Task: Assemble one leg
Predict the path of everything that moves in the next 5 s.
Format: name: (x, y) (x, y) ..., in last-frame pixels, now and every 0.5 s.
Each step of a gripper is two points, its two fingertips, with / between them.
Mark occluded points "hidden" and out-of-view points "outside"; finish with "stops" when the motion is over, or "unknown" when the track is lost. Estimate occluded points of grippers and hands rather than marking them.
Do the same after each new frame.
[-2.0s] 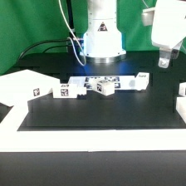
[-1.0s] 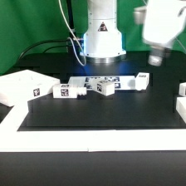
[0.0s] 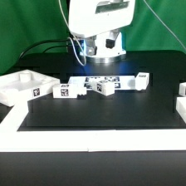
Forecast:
white square tabletop: (22, 87) (22, 87) (22, 87) (22, 87) (22, 87) (22, 87) (21, 87) (28, 70) (43, 56) (59, 60) (84, 67)
gripper: (93, 53)/(108, 48) (48, 61)/(67, 55) (48, 62)/(67, 56) (32, 72)/(51, 66) (31, 83)/(48, 76) (37, 82)/(44, 79) (40, 80)/(41, 79) (45, 59)/(46, 58) (60, 52)/(61, 51) (75, 55)/(76, 55) (97, 61)/(97, 61)

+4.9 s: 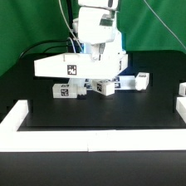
white square tabletop: (82, 66) (92, 71) (130, 94) (138, 103) (145, 112) (146, 114) (149, 116) (150, 118) stops
gripper: (96, 61)/(97, 61) (102, 64)/(102, 64) (129, 84)/(129, 83) (128, 85)/(128, 84) (139, 97)/(139, 97) (143, 103)/(142, 102) (142, 104)/(142, 103) (143, 106)/(141, 102) (143, 95)/(139, 88) (137, 83)/(138, 78) (132, 78)/(138, 74)

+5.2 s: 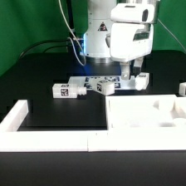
white table leg: (103, 87) (103, 87) (103, 87) (103, 87) (103, 87) (103, 87) (103, 87) (102, 87) (101, 87) (104, 81) (114, 64)
gripper: (127, 79)/(135, 74) (119, 80)/(130, 75) (108, 78)/(124, 72) (103, 81)/(123, 79) (102, 83)/(122, 80) (98, 81)/(119, 79) (96, 84)/(116, 81) (97, 89)/(116, 86) (102, 89)/(111, 87) (107, 75)/(116, 74) (112, 63)/(122, 62)

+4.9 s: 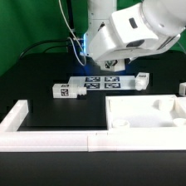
white table leg: (111, 64) (124, 62) (126, 58) (151, 60) (140, 68) (173, 73) (177, 76) (171, 89) (179, 95) (184, 101) (183, 105)
gripper: (113, 64)/(123, 62) (127, 56)/(137, 54) (124, 47)/(135, 46) (144, 45)/(157, 43) (126, 47)/(139, 48) (164, 56)/(179, 55) (172, 57)/outside (164, 69)/(179, 69) (177, 75)/outside (176, 80)/outside (173, 86)/outside

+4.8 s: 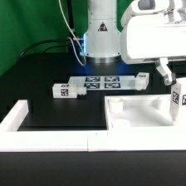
white square tabletop: (149, 117) (150, 117) (149, 117) (149, 117) (149, 117) (149, 117) (149, 117) (146, 115) stops
white table leg: (183, 103) (183, 106) (183, 107) (184, 107) (183, 107) (183, 107) (183, 107) (175, 105) stops
gripper: (174, 83)/outside (175, 88)/outside (169, 89)/outside (179, 94)/outside (174, 95)/outside (171, 96)/outside (163, 103)/outside (174, 101)/outside (183, 101)/(183, 101) (169, 91)/outside (154, 96)/outside

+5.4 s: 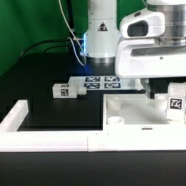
white square tabletop: (145, 115) (144, 115) (149, 117) (150, 118) stops
white table leg: (176, 105) (175, 105) (181, 107) (183, 108) stops
gripper: (155, 97)/outside (166, 96)/(183, 98) (176, 96)/outside (180, 97)/(184, 102) (172, 94)/outside (167, 99)/outside (176, 100)/outside (176, 99)/outside (182, 98)/outside (172, 98)/outside (166, 103)/outside

